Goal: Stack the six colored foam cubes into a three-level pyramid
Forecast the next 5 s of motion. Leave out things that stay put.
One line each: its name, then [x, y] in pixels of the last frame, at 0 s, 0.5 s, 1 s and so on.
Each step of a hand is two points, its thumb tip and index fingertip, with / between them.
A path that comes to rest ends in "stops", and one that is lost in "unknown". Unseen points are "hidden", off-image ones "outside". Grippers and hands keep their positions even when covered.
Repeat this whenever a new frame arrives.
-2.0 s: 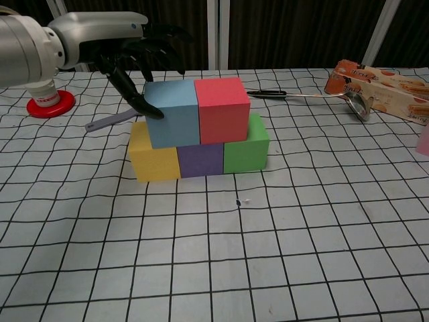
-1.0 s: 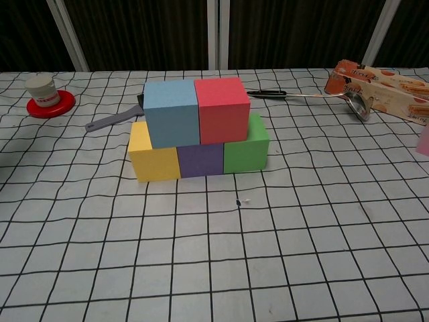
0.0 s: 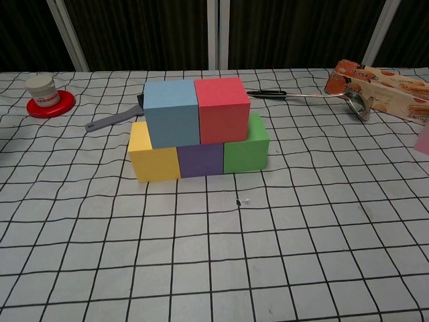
pink foam cube: [428, 136] [420, 103] [358, 18] [253, 37] [218, 40] [202, 49] [200, 51] [197, 53] [195, 59] [192, 64] [190, 63]
right robot hand: outside outside [378, 9]/[354, 1] [272, 34]/[246, 7] [230, 38]/[211, 11] [211, 48]/[197, 18] [206, 50]/[196, 21] [201, 50]/[195, 23] [198, 55]/[193, 28] [195, 60]/[191, 32] [193, 60]/[189, 32]

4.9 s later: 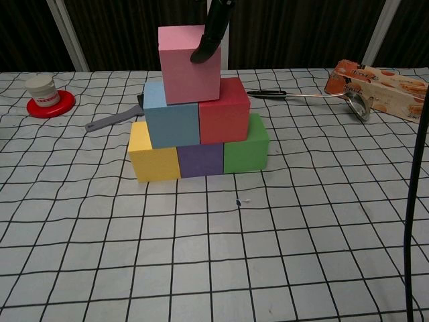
right robot hand: [192, 60]/[189, 32] [193, 62]/[190, 34] [194, 61]/[191, 33] [194, 62]/[191, 33] [192, 64]/[190, 35] [195, 67]/[193, 29] [200, 70]/[196, 15] [234, 50]/[223, 0] [309, 86]/[299, 39] [292, 135]/[273, 72] [275, 139]/[255, 75]

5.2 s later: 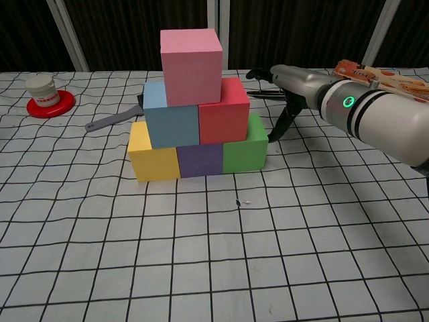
right robot hand: [268, 140]/[247, 76] [264, 135]/[246, 68] [261, 116]/[250, 45] [244, 117]/[229, 47] [243, 119]/[226, 49] [243, 113]/[229, 41] [246, 80]/[238, 13] [236, 54]/[229, 0] [225, 42]/[215, 0] [202, 42]/[193, 0] [184, 59]/[177, 7]

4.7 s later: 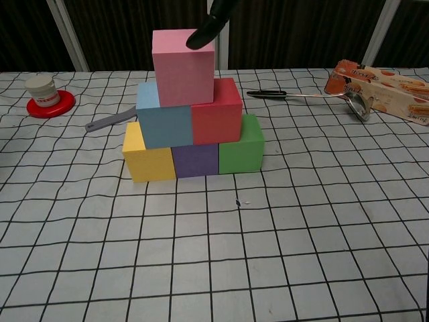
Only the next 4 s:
right robot hand: [188, 46]/[181, 0] [181, 68]/[175, 11] [178, 72]/[177, 25] [177, 67]/[180, 31] [177, 67]/[181, 32] [176, 68]/[179, 33] [177, 70]/[181, 33] [181, 78]/[176, 11] [233, 54]/[226, 2]

